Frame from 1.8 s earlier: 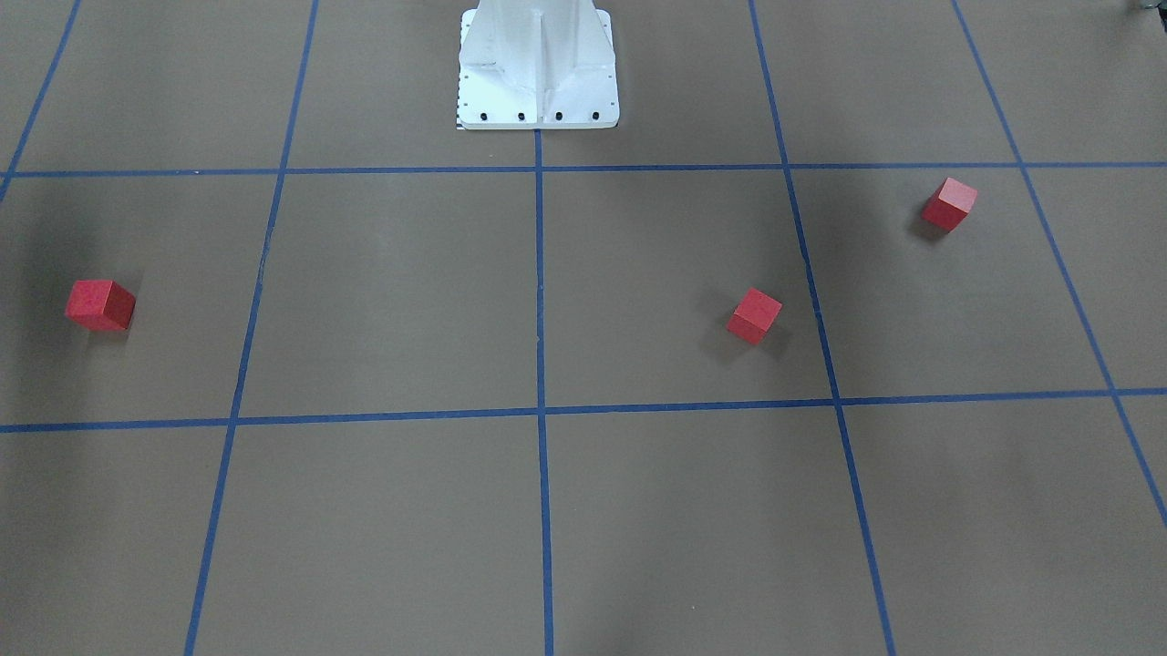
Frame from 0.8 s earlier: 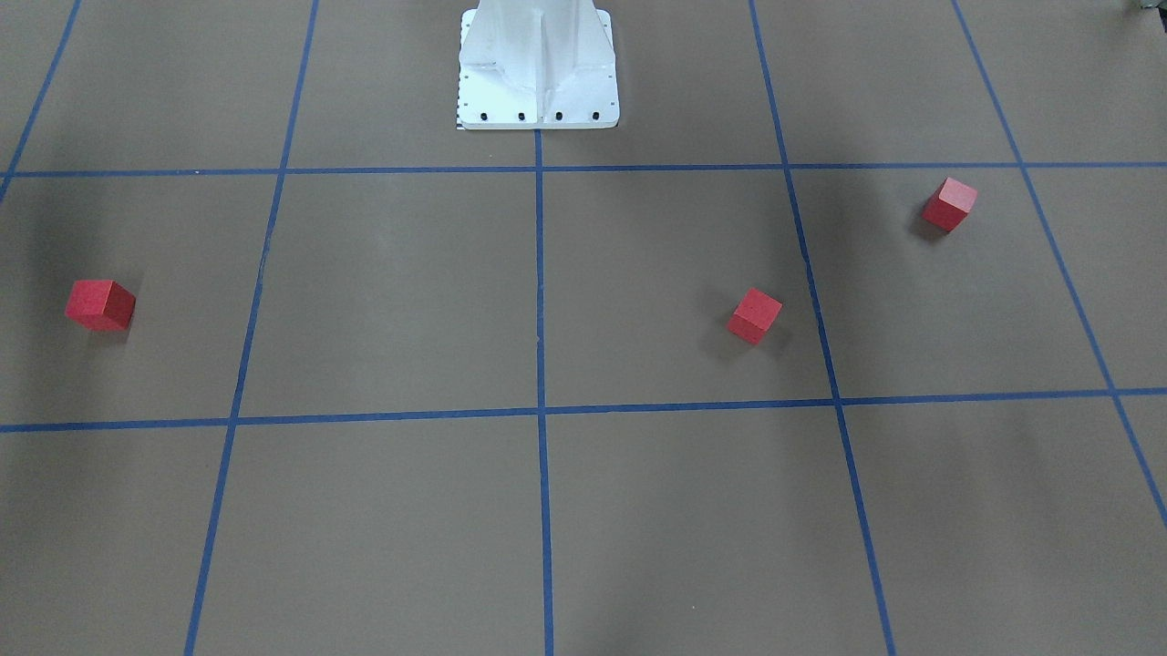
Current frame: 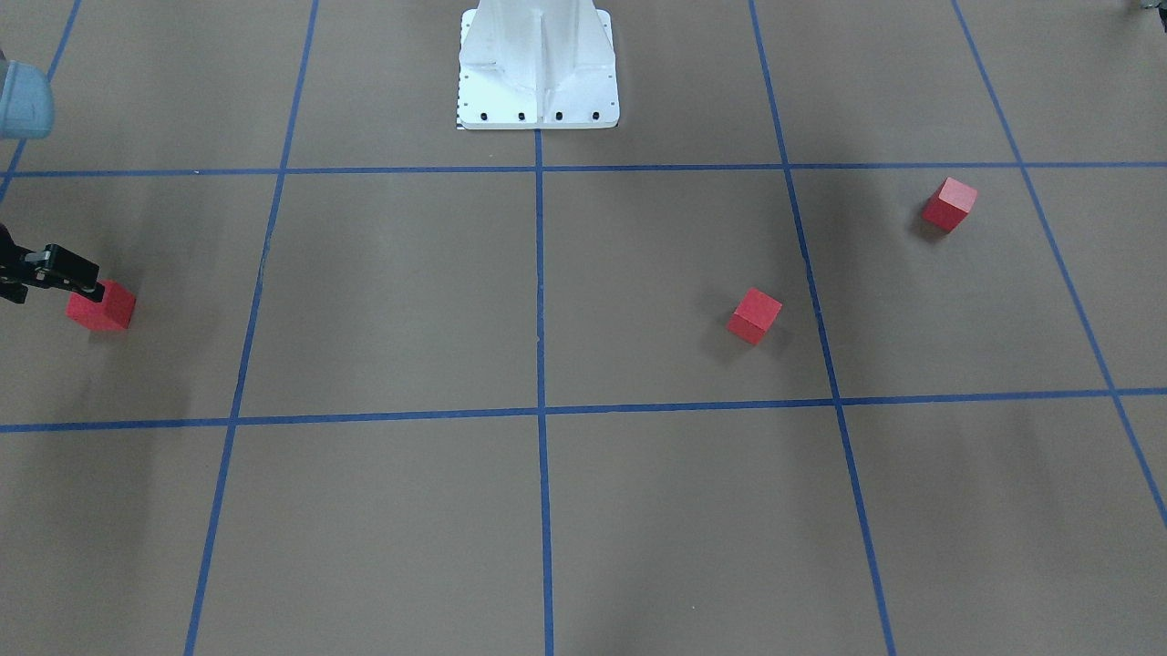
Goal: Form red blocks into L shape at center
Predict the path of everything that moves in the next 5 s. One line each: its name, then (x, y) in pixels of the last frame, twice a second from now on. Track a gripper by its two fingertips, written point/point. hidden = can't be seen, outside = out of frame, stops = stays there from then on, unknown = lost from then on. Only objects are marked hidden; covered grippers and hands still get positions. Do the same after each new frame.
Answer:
red block: (100, 306) (100, 306) (100, 306) (106, 305) (129, 299) (256, 291) (393, 281) (529, 272) stops
robot's right gripper: (96, 297)/(24, 299) (125, 309)/(54, 307) (122, 312)/(55, 309) (117, 308)/(59, 305) (137, 298)/(97, 298) (361, 298)/(323, 298) (525, 287)/(488, 284) (556, 271)/(520, 267) (555, 266)/(520, 263) (550, 266)/(516, 263) (556, 264)/(507, 260)

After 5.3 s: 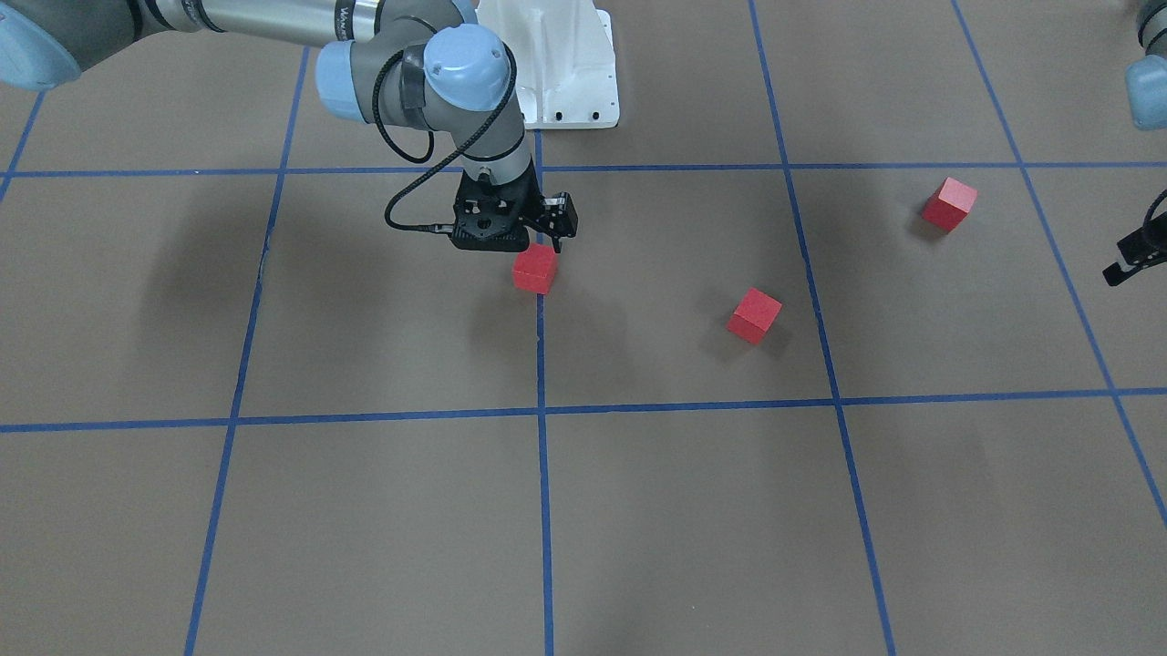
red block: (755, 315) (755, 315) (755, 315) (754, 316) (753, 317) (752, 319) (704, 317) (645, 314) hidden hidden hidden
robot's left gripper: outside/(1114, 279) (1002, 305)/(954, 321) (885, 295)/(846, 326) (813, 294)/(780, 331) (782, 292)/(750, 333) (774, 302)/(744, 341) (742, 314)/(721, 337) (659, 315)/(624, 324) (585, 326)/(547, 326) (550, 320)/(513, 319) (549, 314)/(512, 313)
robot's right gripper: (554, 250)/(494, 247) (505, 237)/(440, 235) (431, 247)/(364, 246) (387, 262)/(319, 262) (374, 267)/(306, 267) (371, 268)/(302, 268) (356, 275)/(286, 274) (296, 290)/(222, 293) (272, 302)/(197, 306) (258, 309)/(182, 314) (255, 311)/(178, 316)

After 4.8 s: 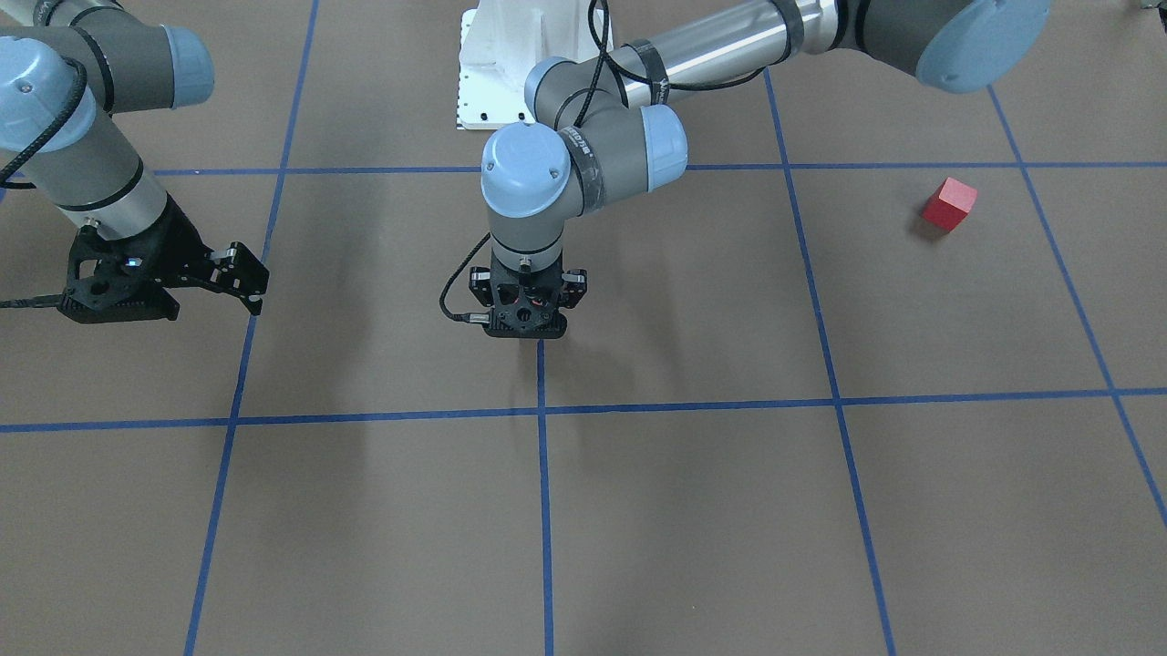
robot's left gripper: (548, 316)/(511, 314) (549, 313)/(512, 311) (549, 309)/(512, 308) (548, 303)/(511, 304) (547, 298)/(510, 300) (561, 289)/(526, 292) (559, 285)/(524, 286) (560, 284)/(524, 286) (567, 282)/(514, 283) (643, 265)/(579, 265) (827, 242)/(762, 234)

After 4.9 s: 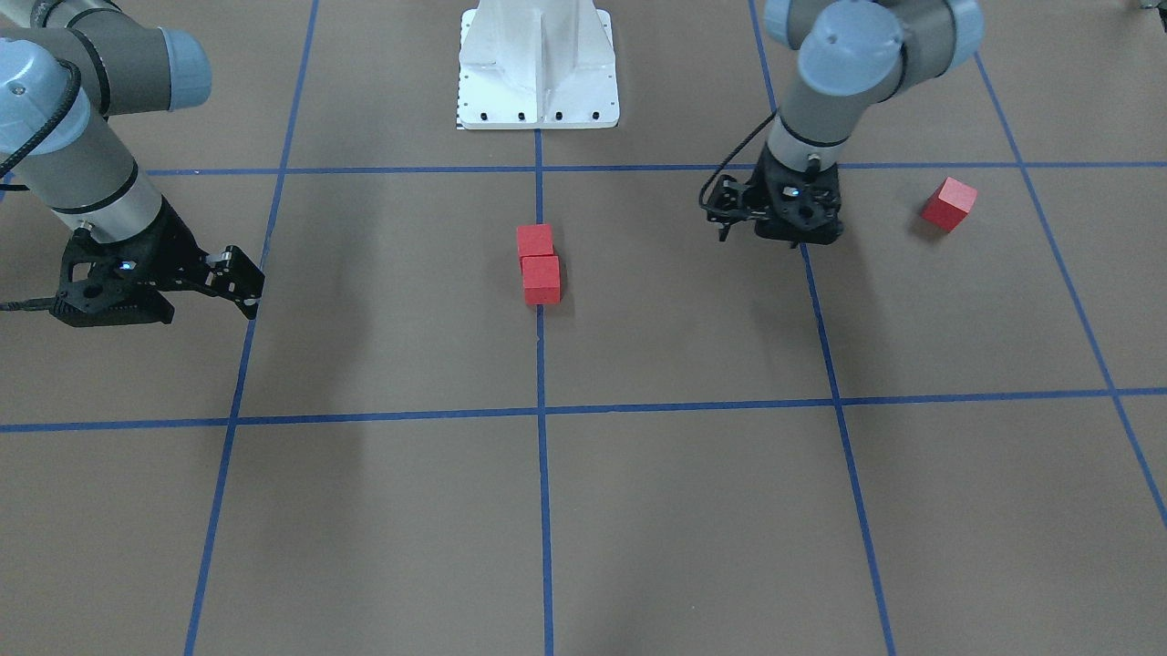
red block: (948, 204) (948, 204) (948, 204) (948, 204) (948, 204) (948, 204) (940, 209) (924, 217) (908, 226) (847, 234) (749, 243)
robot's left gripper: (792, 245)/(727, 238) (967, 238)/(899, 224) (1043, 226)/(974, 210) (1032, 235)/(970, 217) (1007, 229)/(950, 206) (991, 225)/(937, 200) (983, 222)/(930, 199) (977, 220)/(927, 197) (949, 225)/(918, 212) (870, 247)/(837, 246) (735, 240)/(713, 260)

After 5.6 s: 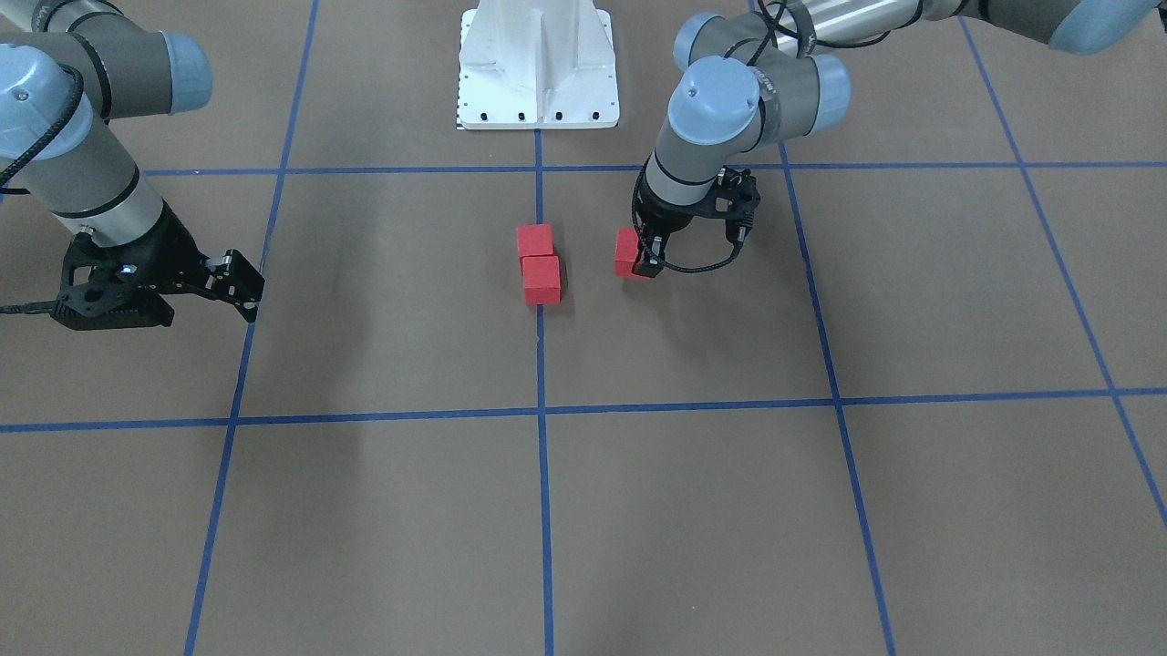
red block: (633, 253) (615, 265) (597, 276) (582, 283) (579, 281) stops
robot's left gripper: (645, 242)/(640, 273) (608, 262)/(611, 294) (597, 265)/(601, 297) (589, 270)/(593, 303) (584, 266)/(587, 298) (584, 263)/(586, 295) (581, 261)/(584, 293) (579, 261)/(581, 292) (579, 255)/(581, 294) (577, 243)/(581, 297) (600, 232)/(603, 286)

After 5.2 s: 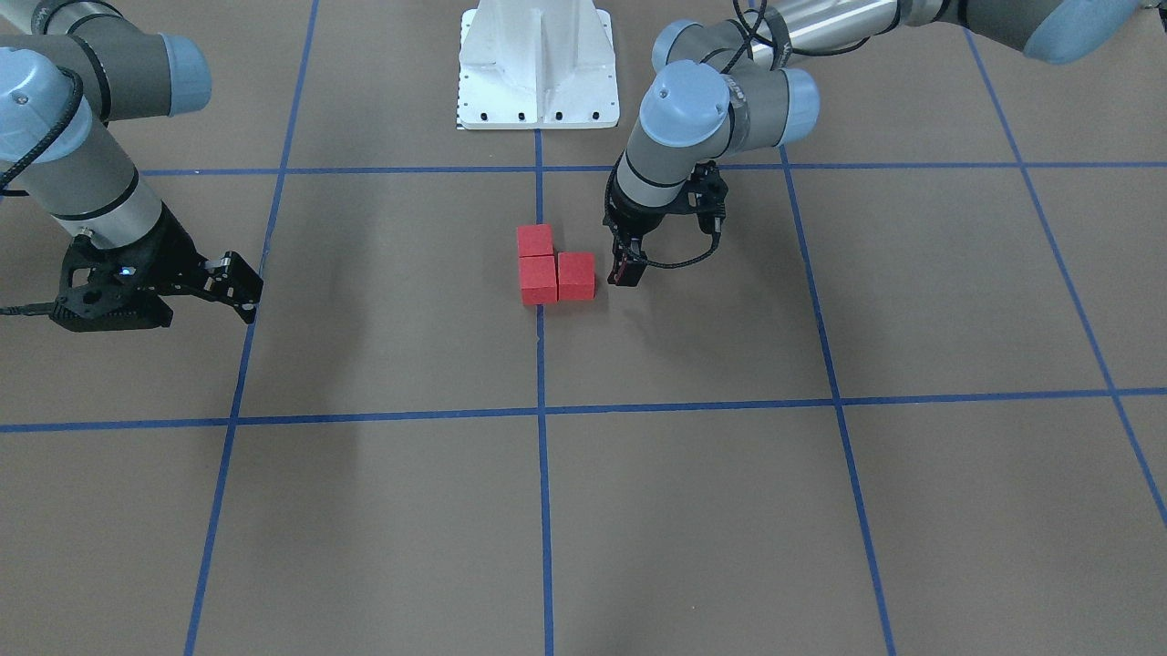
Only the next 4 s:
robot's left gripper: (609, 229)/(613, 282) (602, 214)/(603, 266) (597, 210)/(598, 262) (596, 208)/(597, 260) (612, 206)/(605, 257) (695, 204)/(668, 245) (818, 240)/(773, 267) (983, 273)/(925, 285) (1141, 313)/(1072, 307)
robot's right gripper: (250, 318)/(173, 322) (249, 318)/(172, 322) (248, 318)/(172, 322) (249, 318)/(172, 322) (247, 319)/(170, 322) (226, 326)/(147, 328) (144, 344)/(58, 349) (3, 384)/outside outside

